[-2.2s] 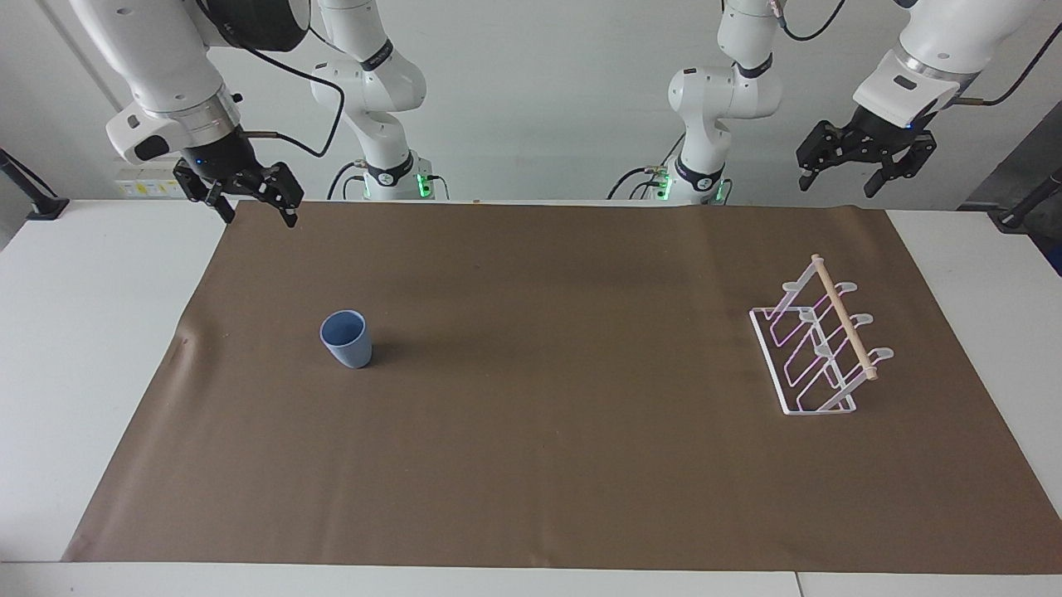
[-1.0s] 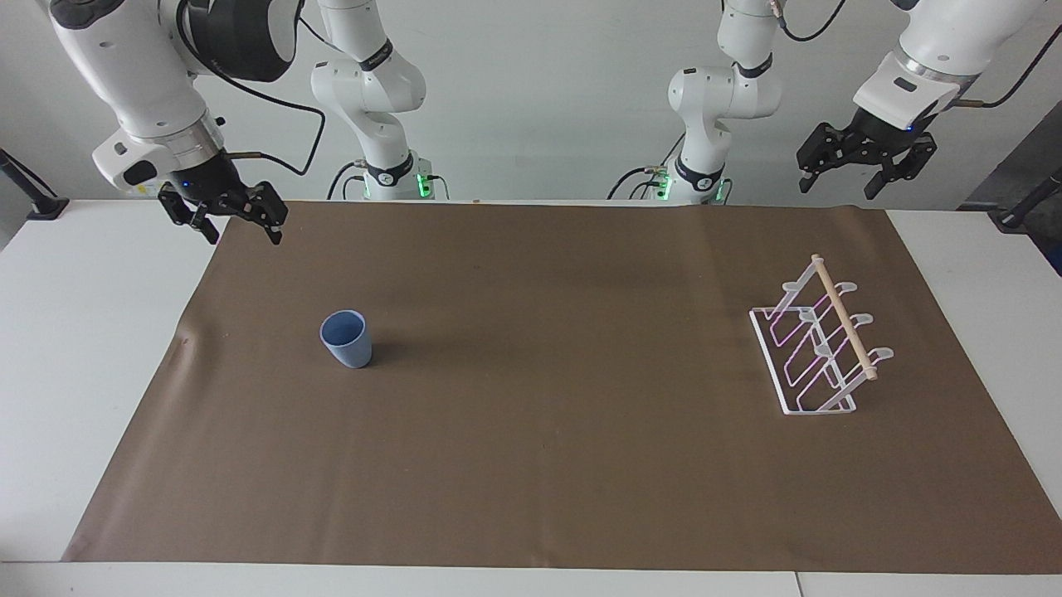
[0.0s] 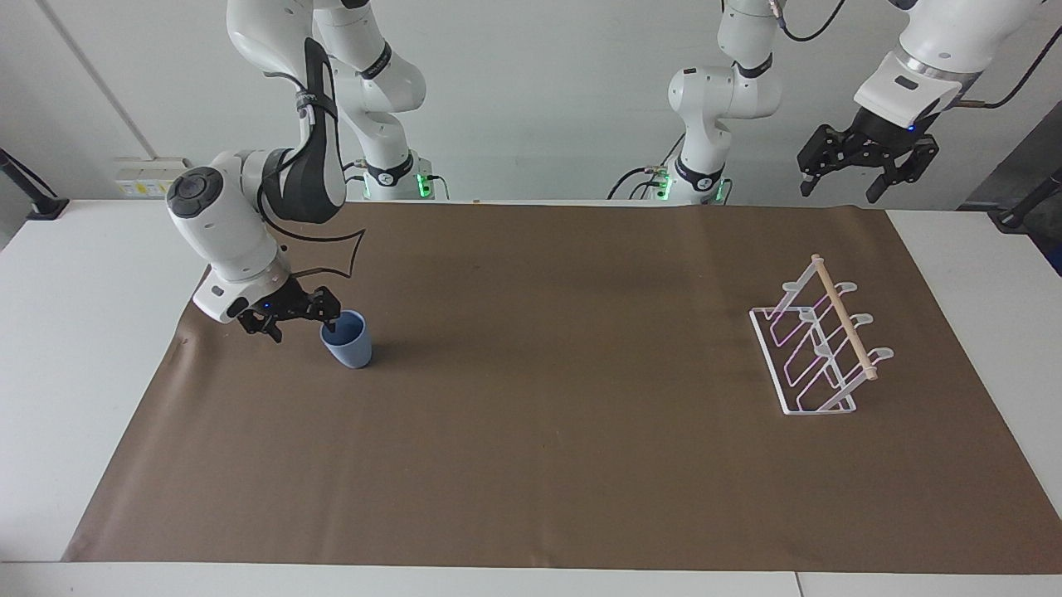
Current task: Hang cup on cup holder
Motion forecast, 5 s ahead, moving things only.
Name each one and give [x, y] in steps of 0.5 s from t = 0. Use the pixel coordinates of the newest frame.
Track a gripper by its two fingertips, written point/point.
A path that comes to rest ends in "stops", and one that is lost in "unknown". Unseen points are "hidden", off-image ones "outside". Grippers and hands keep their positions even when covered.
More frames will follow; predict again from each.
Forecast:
blue cup: [347, 338] [347, 338] [346, 339] [346, 334] [370, 308] [416, 272] [460, 241] [482, 217] [490, 203] stops
robot's left gripper: [809, 191]/[871, 196] [809, 191]/[871, 196] [809, 191]/[870, 196] [798, 189]/[859, 197] [763, 184]/[816, 192] [704, 177]/[740, 174] [641, 184]/[663, 166] [589, 204]/[595, 174] [549, 211]/[546, 173] [521, 215]/[516, 175] [502, 228]/[500, 187]
robot's right gripper: [281, 338]/[330, 329] [294, 344]/[343, 334] [312, 344]/[333, 340] [319, 337]/[322, 336] [339, 314]/[341, 313] [386, 278]/[387, 277] [441, 254]/[442, 253] [462, 232]/[462, 230] [472, 220]/[472, 219] stops

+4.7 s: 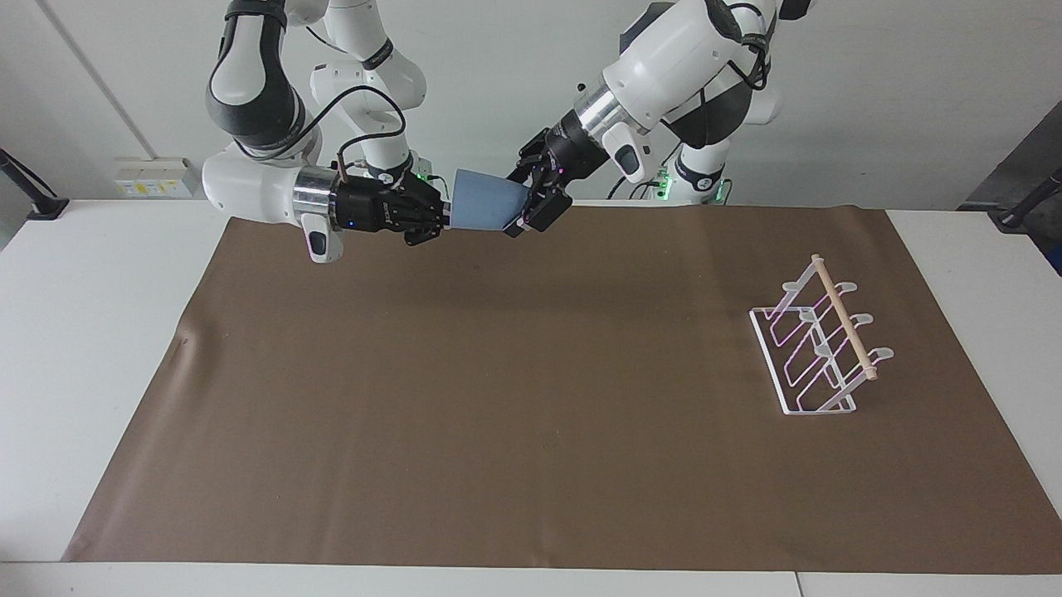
blue cup: [489, 201] [488, 199] [488, 197] [490, 194] [504, 200] [541, 222] [607, 250] [679, 270] [727, 272] [775, 272] [805, 287]
robot's left gripper: [509, 231]/[506, 190] [501, 226]/[499, 186] [500, 223]/[498, 192] [500, 219]/[500, 189] [511, 222]/[514, 194] [549, 245]/[558, 222] [614, 267]/[627, 244] [687, 287]/[699, 261] [738, 288]/[749, 261] [792, 286]/[797, 257] [829, 295]/[831, 267]
robot's right gripper: [472, 220]/[472, 218] [472, 218]/[472, 216] [471, 216]/[471, 214] [469, 224]/[469, 209] [462, 232]/[462, 208] [393, 258]/[412, 226] [306, 284]/[351, 272] [254, 277]/[311, 274] [243, 239]/[304, 238] stops

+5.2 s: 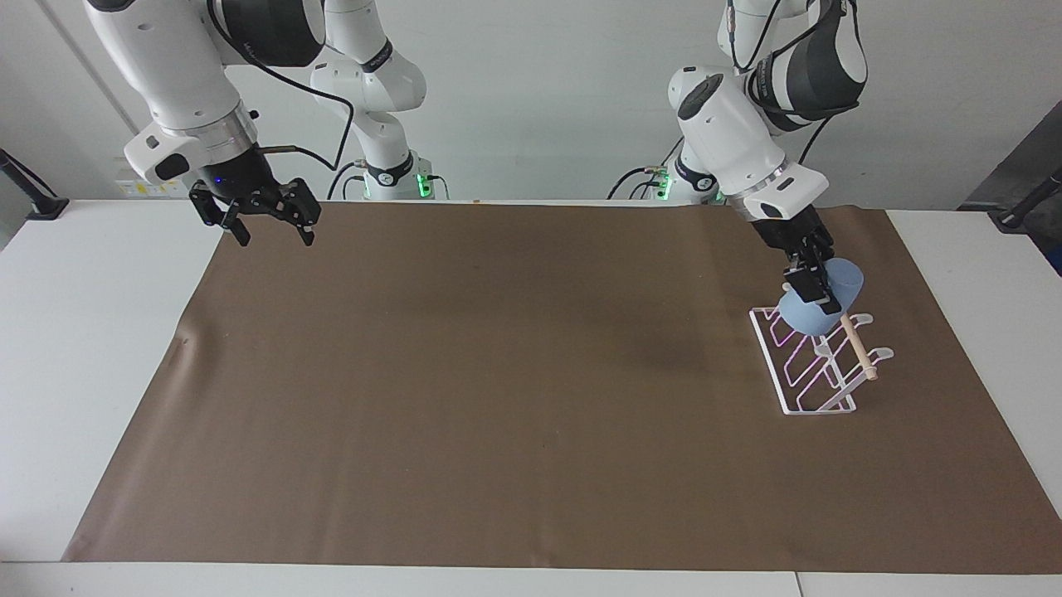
blue cup: [820, 295] [836, 325] [832, 338] [823, 339] [820, 340] [811, 357] [800, 365] stops
robot's left gripper: [838, 309]/[841, 280] [859, 343]/[861, 312] [843, 356]/[849, 327] [840, 353]/[846, 326] [837, 354]/[843, 327] [841, 353]/[848, 319] [848, 340]/[858, 307] [826, 311]/[843, 280] [776, 291]/[813, 266] [754, 256]/[808, 247] [783, 235]/[844, 236]

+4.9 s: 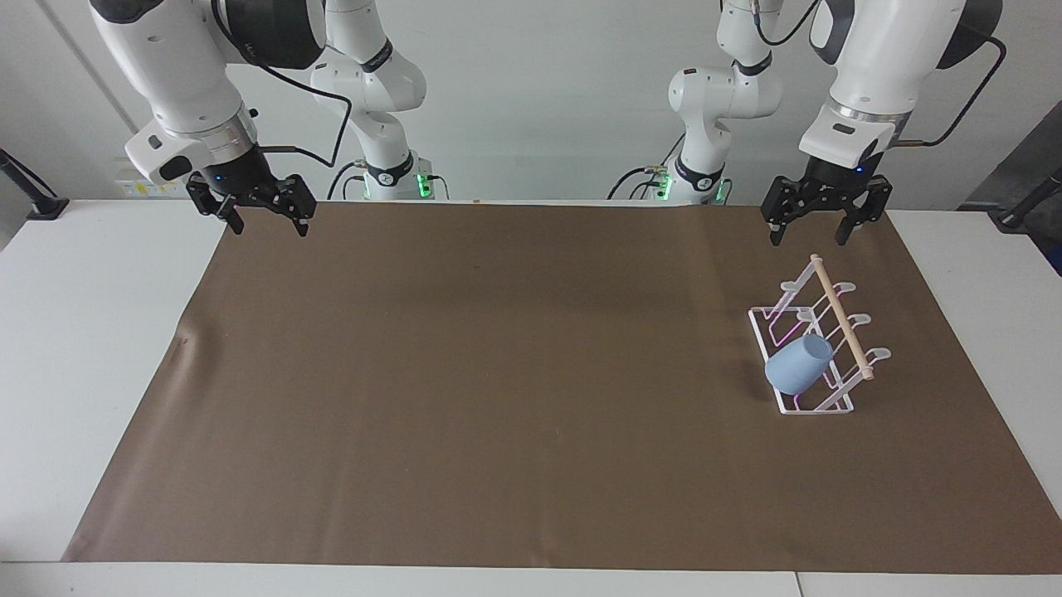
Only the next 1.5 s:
robot's left gripper: [779, 240]/[840, 240] [806, 213]/[867, 221] [812, 207]/[874, 218] [816, 208]/[877, 216]

